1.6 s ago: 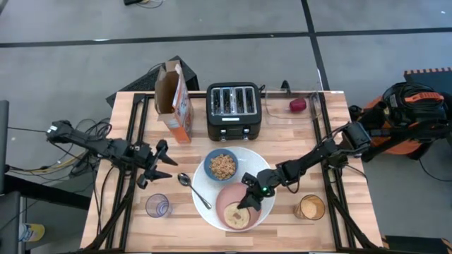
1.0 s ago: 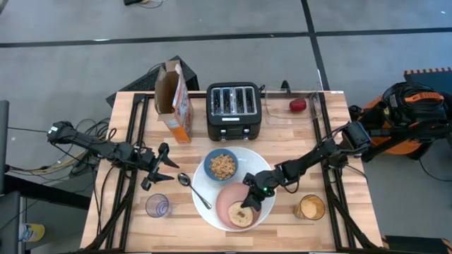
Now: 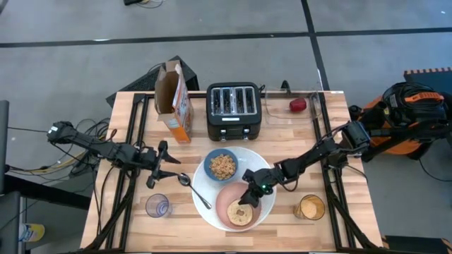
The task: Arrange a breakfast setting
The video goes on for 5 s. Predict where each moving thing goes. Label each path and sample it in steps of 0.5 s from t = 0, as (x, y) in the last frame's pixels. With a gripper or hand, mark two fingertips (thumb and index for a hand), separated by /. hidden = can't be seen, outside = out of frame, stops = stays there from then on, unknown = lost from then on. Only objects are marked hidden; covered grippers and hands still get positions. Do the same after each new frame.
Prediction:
robot's left gripper: (181, 164)/(178, 174) (178, 174)/(173, 184) (178, 174)/(172, 184) (180, 169)/(178, 178) stops
robot's right gripper: (238, 205)/(240, 200) (228, 199)/(229, 194) (218, 192)/(219, 187) (213, 174)/(214, 169) (229, 137)/(232, 132) (251, 117)/(256, 113) (272, 107)/(278, 104) (282, 101)/(291, 98) (282, 104)/(297, 103) (288, 105)/(304, 105) (286, 106)/(302, 110)

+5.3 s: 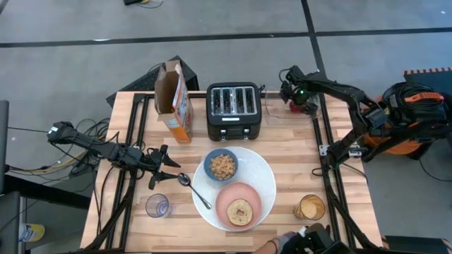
red apple: (298, 105) (298, 106) (299, 106) (300, 110) (297, 114) (293, 114) (292, 109) (291, 103) (282, 108) (264, 126) (251, 158)
clear plastic container: (292, 96) (292, 96) (292, 96) (291, 99) (291, 105) (291, 107) stops
gloved human hand: (294, 240)/(297, 234) (298, 238)/(300, 230) (302, 237)/(302, 226) (302, 238)/(303, 227) (303, 240)/(303, 230) (303, 241)/(302, 231) (303, 243)/(302, 232) (305, 246)/(303, 234) outside outside outside
robot's right gripper: (284, 105)/(298, 114) (289, 103)/(301, 114) (295, 101)/(305, 113) (294, 104)/(302, 116) (294, 106)/(302, 118) (291, 108)/(296, 118) (288, 105)/(294, 115) (291, 93)/(297, 103) (278, 93)/(285, 102) (257, 114)/(264, 121) (242, 148)/(251, 151)

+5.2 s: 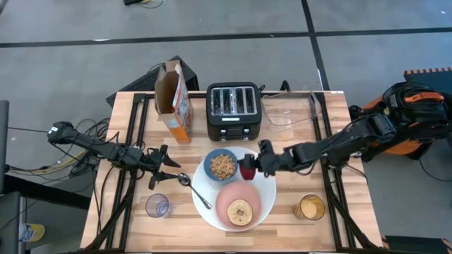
red apple: (247, 170) (245, 186) (245, 189) stops
robot's right gripper: (238, 161)/(246, 163) (235, 179)/(244, 180) (236, 184)/(246, 184) (236, 186)/(246, 184) (234, 188)/(247, 185) (236, 185)/(249, 181) (246, 166)/(253, 159) (274, 137)/(278, 124) (293, 128)/(296, 114) (288, 137)/(289, 124) (285, 143)/(288, 128)

